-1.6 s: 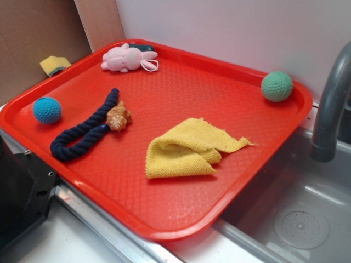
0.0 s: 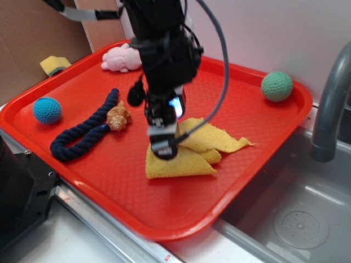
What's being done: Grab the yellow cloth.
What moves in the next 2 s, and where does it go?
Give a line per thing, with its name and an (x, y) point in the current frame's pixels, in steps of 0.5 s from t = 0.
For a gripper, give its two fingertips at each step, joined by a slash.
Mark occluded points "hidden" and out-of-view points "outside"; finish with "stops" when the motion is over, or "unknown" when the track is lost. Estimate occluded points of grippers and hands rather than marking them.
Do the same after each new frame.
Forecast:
yellow cloth: (189, 149) (190, 149) (185, 146) (161, 118) (129, 77)
robot's right gripper: (188, 112)/(183, 141) (195, 141)/(186, 174) (184, 134)/(181, 155) (171, 127)/(171, 137) (118, 63)/(121, 70)

